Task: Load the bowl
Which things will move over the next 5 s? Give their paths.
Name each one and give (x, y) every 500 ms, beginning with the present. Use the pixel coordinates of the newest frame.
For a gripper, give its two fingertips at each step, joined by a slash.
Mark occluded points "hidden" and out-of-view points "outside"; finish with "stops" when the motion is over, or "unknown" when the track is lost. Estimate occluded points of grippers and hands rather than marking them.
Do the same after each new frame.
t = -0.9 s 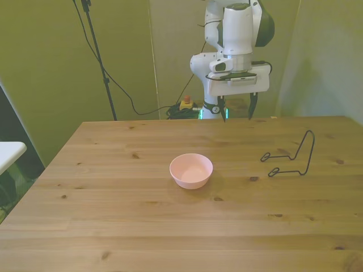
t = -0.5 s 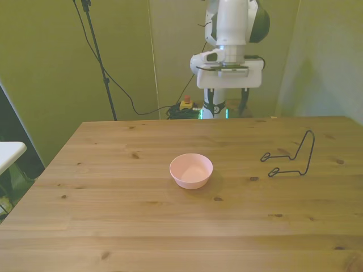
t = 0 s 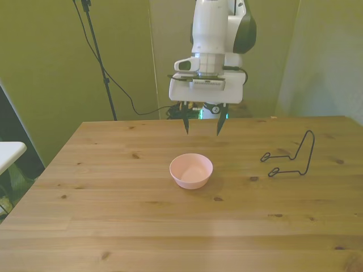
pink bowl: (191, 171) (191, 171) (191, 171) (189, 171) (187, 172) (186, 173) (218, 160) (258, 143) (285, 135) (291, 141) (292, 147)
gripper: (189, 130)/(216, 131) (189, 159)/(216, 162) (190, 170)/(215, 173) (192, 170)/(213, 173) (198, 171)/(207, 173) (203, 174)/(204, 174) (246, 136)/(246, 136) (279, 131)/(279, 131) (297, 119)/(297, 119) (300, 124)/(300, 124) (301, 130)/(301, 130)

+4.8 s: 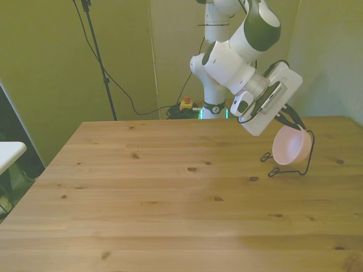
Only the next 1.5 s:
pink bowl: (292, 144) (293, 150) stops
gripper: (300, 127)/(300, 127) (302, 135)/(302, 135) stops

